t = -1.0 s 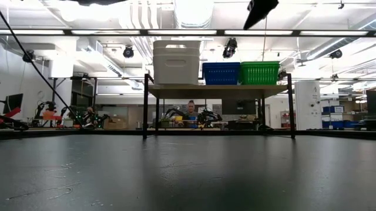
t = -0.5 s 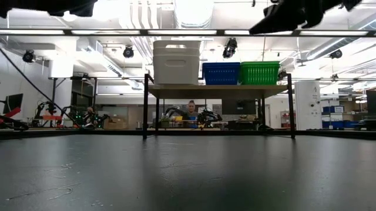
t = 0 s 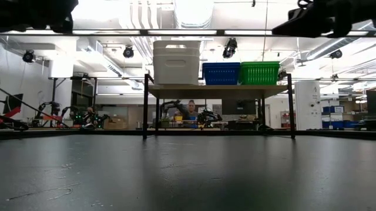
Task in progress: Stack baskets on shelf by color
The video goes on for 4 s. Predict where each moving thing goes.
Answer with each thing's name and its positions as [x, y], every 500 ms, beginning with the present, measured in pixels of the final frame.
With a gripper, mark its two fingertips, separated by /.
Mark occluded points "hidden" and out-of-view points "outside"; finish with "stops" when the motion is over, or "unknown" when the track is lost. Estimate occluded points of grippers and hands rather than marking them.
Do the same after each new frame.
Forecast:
left gripper: [78, 4]/[76, 1] [80, 21]/[79, 18] [83, 32]/[82, 29] stops
right gripper: [271, 30]/[273, 33] [291, 25]/[293, 28] [298, 23]/[299, 26] [295, 51]/[297, 54] stops

